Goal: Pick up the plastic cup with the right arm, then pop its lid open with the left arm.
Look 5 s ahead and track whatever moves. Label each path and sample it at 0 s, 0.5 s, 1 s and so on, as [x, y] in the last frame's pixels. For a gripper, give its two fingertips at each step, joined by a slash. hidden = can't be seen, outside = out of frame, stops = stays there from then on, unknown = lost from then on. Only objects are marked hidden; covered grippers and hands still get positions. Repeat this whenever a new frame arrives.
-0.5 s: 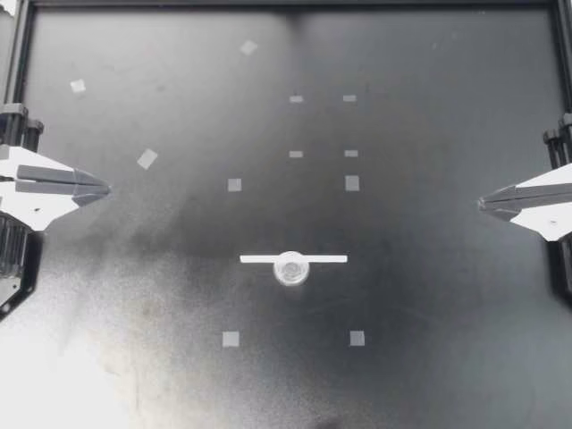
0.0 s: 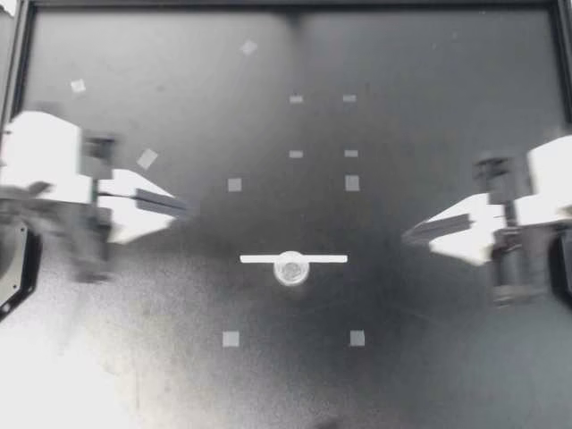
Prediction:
clear plastic cup with hinged lid: [291, 268] [291, 268] [291, 268] [291, 269] [291, 270] [292, 273] [296, 276] [304, 275] [323, 257] [305, 248] [307, 245]
robot's left gripper: [182, 209]/[182, 209] [258, 249]/[258, 249] [266, 262]/[266, 262] [274, 264]/[274, 264] [271, 265]/[271, 265] [271, 266]/[271, 266] [271, 266]/[271, 266] [260, 259]/[260, 259] [253, 246]/[256, 233] [268, 244]/[261, 227] [270, 246]/[263, 231]
robot's right gripper: [413, 238]/[412, 231] [335, 283]/[338, 236] [324, 287]/[329, 242] [318, 289]/[323, 244] [312, 292]/[316, 247] [301, 295]/[304, 250] [295, 299]/[297, 257] [311, 284]/[311, 265] [332, 270]/[329, 246] [307, 256]/[306, 232] [313, 259]/[312, 238]

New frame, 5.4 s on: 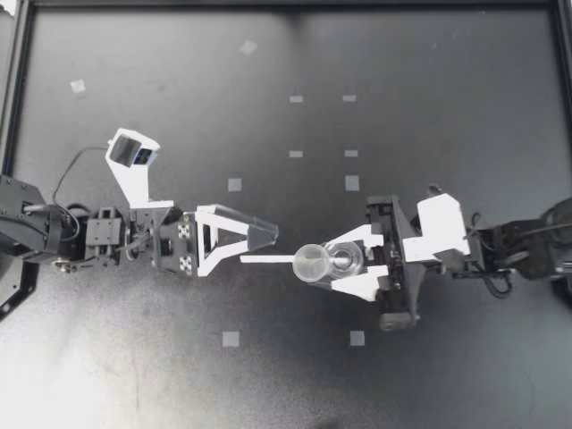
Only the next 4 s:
clear plastic cup with hinged lid: [325, 262] [354, 240] [347, 231] [346, 233] [345, 233] stops
robot's left gripper: [266, 225]/[261, 237] [257, 204]/[256, 269] stops
robot's right gripper: [318, 276]/[316, 254] [345, 252]/[342, 228] [331, 250]/[329, 226] [330, 251]/[328, 228] [329, 252]/[327, 229] [329, 252]/[327, 229] [330, 253]/[327, 230] stops

